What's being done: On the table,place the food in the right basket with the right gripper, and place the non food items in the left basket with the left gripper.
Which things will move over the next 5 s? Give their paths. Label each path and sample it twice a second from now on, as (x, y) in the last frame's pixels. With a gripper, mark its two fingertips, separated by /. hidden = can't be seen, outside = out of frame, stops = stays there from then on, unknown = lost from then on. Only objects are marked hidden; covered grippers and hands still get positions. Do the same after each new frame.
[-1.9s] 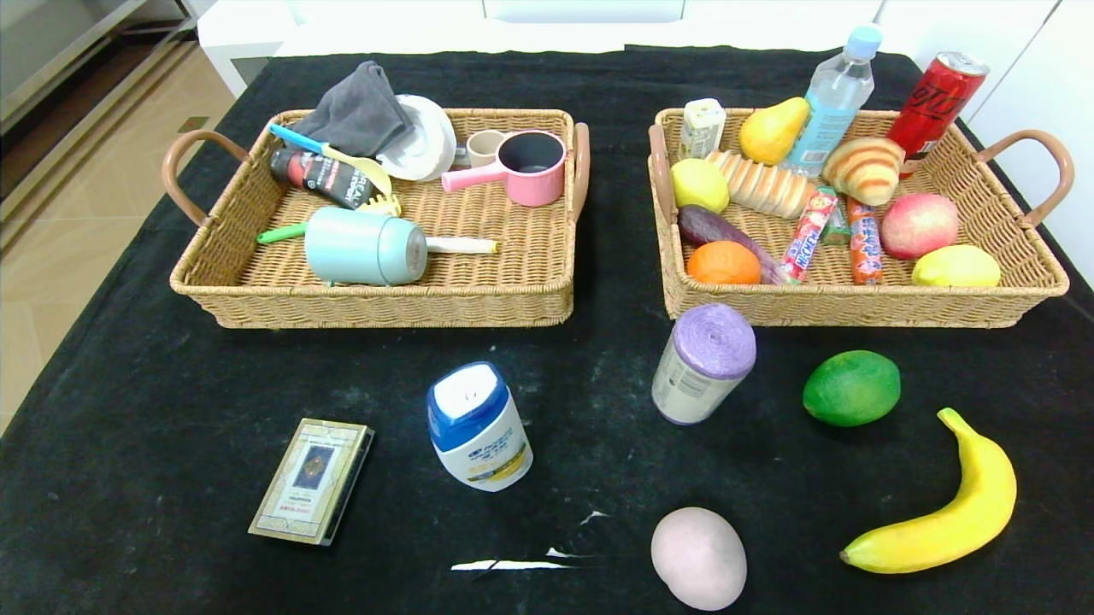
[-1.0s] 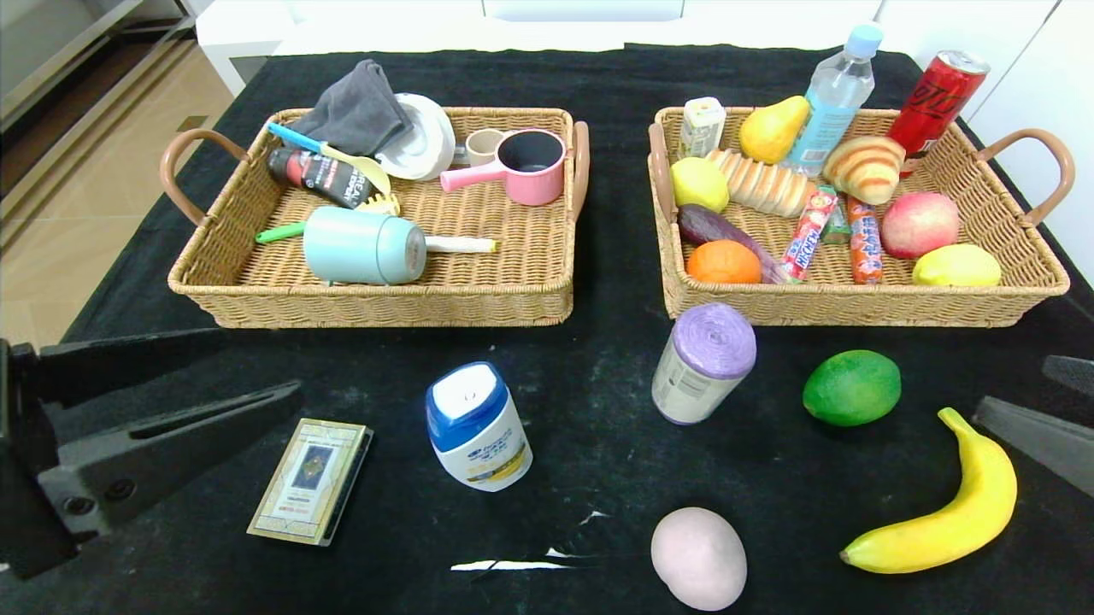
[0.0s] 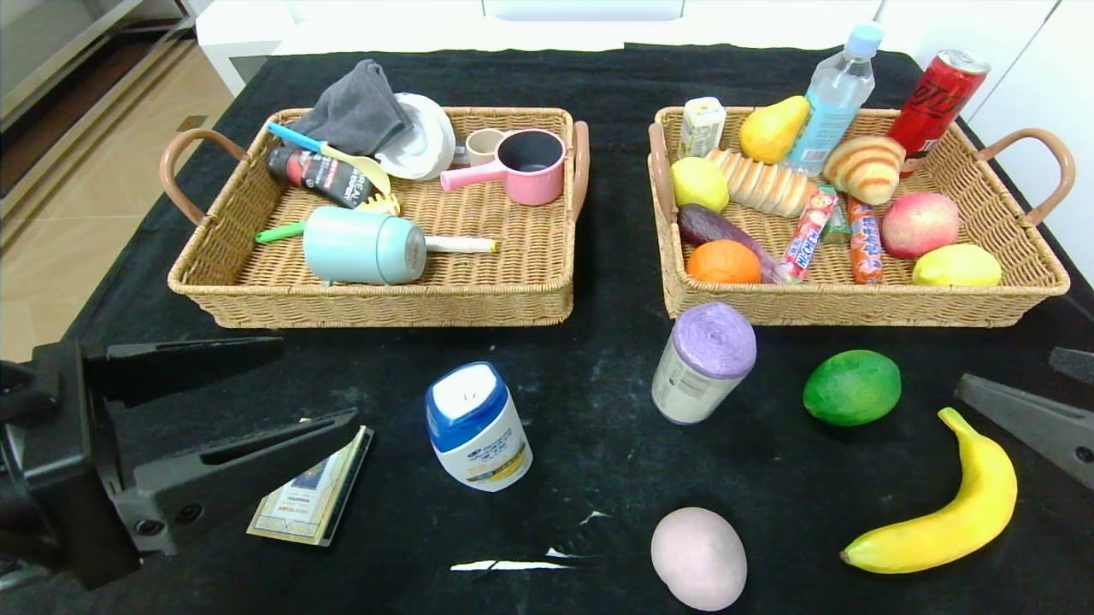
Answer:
green lime: (851, 388) (851, 388) (851, 388) (851, 388) (851, 388) (851, 388) (852, 389) (853, 389) (853, 389) (861, 380) (878, 331)
left gripper: (284, 347)/(359, 420) (278, 345)/(353, 421) (276, 347)/(350, 425) (275, 349)/(351, 428) (275, 350)/(352, 431) (275, 350)/(351, 434) (274, 352)/(351, 436) (275, 355)/(352, 440) (275, 357)/(351, 444) stops
right gripper: (957, 388)/(1050, 357) (944, 364)/(1057, 357) (871, 356)/(947, 346) (816, 354)/(884, 349) (801, 366)/(879, 362) (791, 377)/(875, 374) (794, 384)/(875, 382) (800, 388)/(875, 384) (800, 388)/(875, 384) (807, 377)/(882, 373) (821, 327)/(897, 320)

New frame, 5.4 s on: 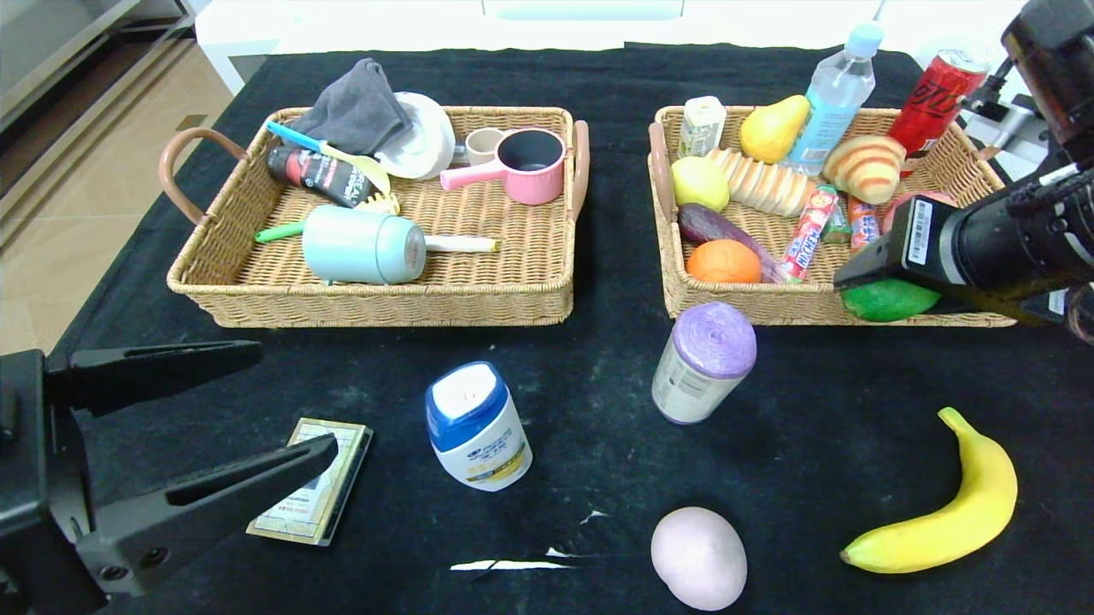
green lime: (892, 284) (853, 245) (827, 241) (828, 255) (839, 264) stops
right gripper: (834, 280)/(909, 270) (805, 242)/(874, 234) (787, 225)/(862, 220) (781, 224)/(865, 220) (793, 231)/(879, 226) (841, 274)/(923, 263) (900, 341)/(976, 324) (929, 413)/(1003, 402) (927, 456)/(1002, 462) (910, 470)/(990, 497) (894, 483)/(978, 533)

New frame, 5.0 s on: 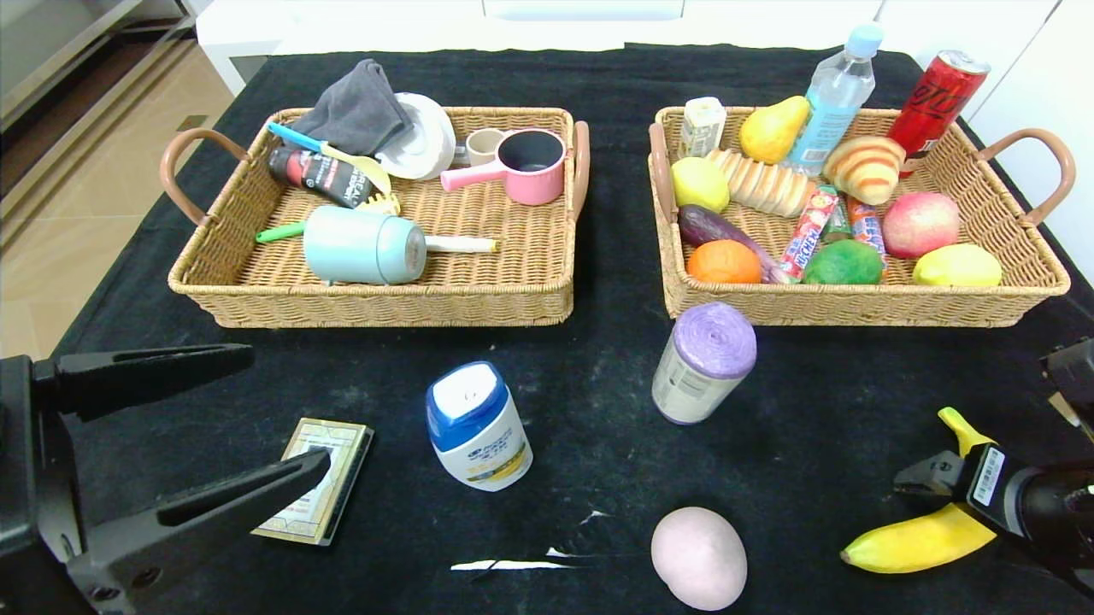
yellow banana: (955, 514) (954, 518) (952, 521) (949, 523) (974, 494) (966, 383) (911, 296) (860, 218) (835, 180) (805, 201) (776, 222)
right gripper: (894, 483)/(978, 533) (911, 494)/(980, 526) (927, 502)/(981, 519) (923, 504)/(978, 521) (947, 477)/(1009, 485) (931, 369)/(997, 367) (883, 284)/(942, 282) (839, 208)/(890, 211) (821, 167)/(863, 186) (810, 167)/(859, 196) (799, 166)/(856, 206)

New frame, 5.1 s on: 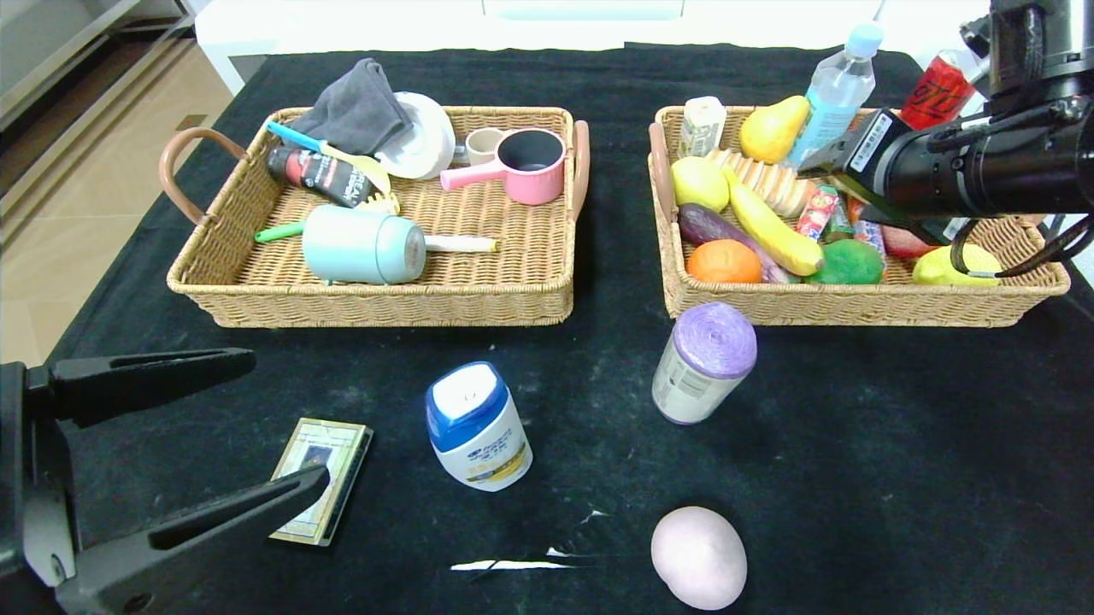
right gripper: (797, 166)/(855, 208) (801, 197)/(860, 225) (821, 290)/(891, 290) (848, 419)/(935, 417) (800, 475)/(890, 485) (737, 480)/(829, 492) (705, 488)/(797, 498) (672, 499)/(772, 506) (655, 504)/(762, 511) (646, 520)/(755, 527) (650, 535)/(749, 538)

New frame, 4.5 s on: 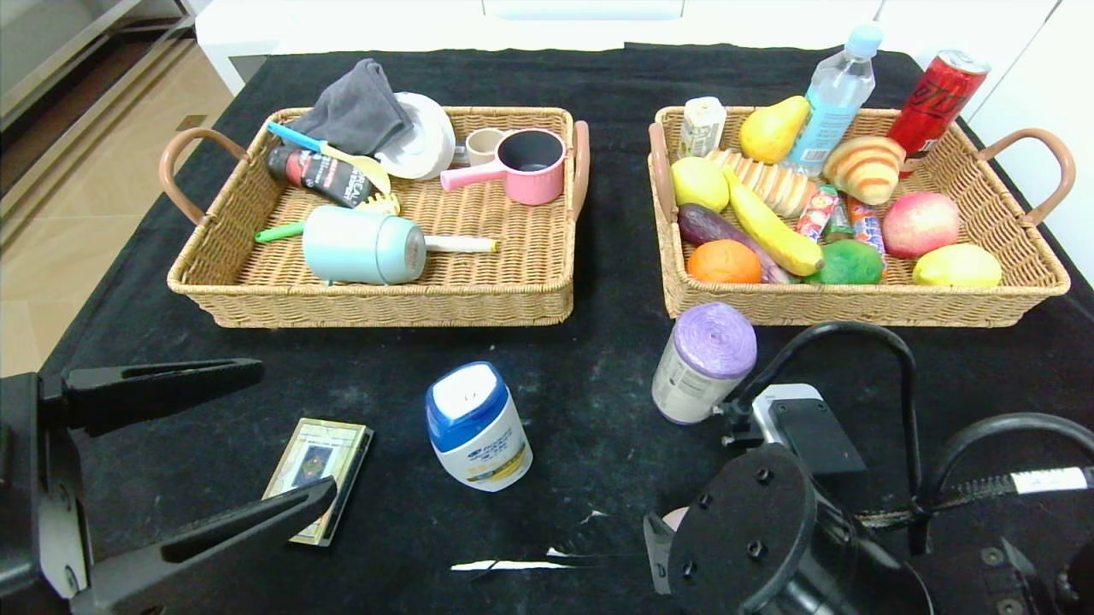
pale pink potato: (699, 557) hidden hidden hidden hidden hidden hidden (824, 461) (863, 381) (887, 269) (863, 203)
right gripper: (646, 519)/(756, 526) (650, 534)/(750, 537) (653, 548)/(744, 548) (655, 550)/(742, 550) (655, 550)/(742, 550) (681, 537)/(763, 529) (737, 509)/(807, 484) (792, 481)/(851, 439) (848, 391)/(894, 349) (872, 264)/(914, 248) (851, 198)/(889, 183)

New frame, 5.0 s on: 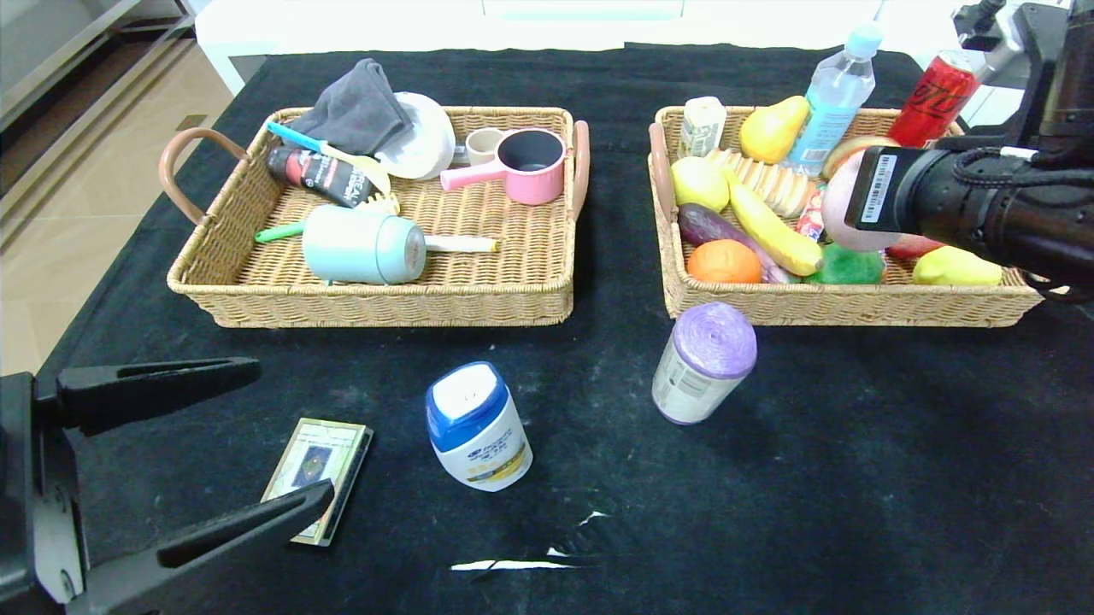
pale pink potato: (863, 203) (854, 203) (845, 203) (830, 202) (797, 198) stops
left gripper: (260, 367)/(333, 490) (259, 367)/(332, 490) (257, 367)/(331, 490) (256, 367)/(329, 490) (253, 365)/(325, 491) (245, 363)/(318, 492) (237, 360)/(311, 490) (234, 357)/(309, 485) stops
right gripper: (851, 198)/(889, 183) (838, 196)/(883, 183) (824, 193)/(877, 184) (810, 189)/(872, 182) (796, 181)/(872, 173) (796, 193)/(878, 179) (818, 215)/(912, 197) (841, 279)/(953, 250) (803, 307)/(929, 276) (728, 306)/(857, 279) (686, 310)/(804, 285)

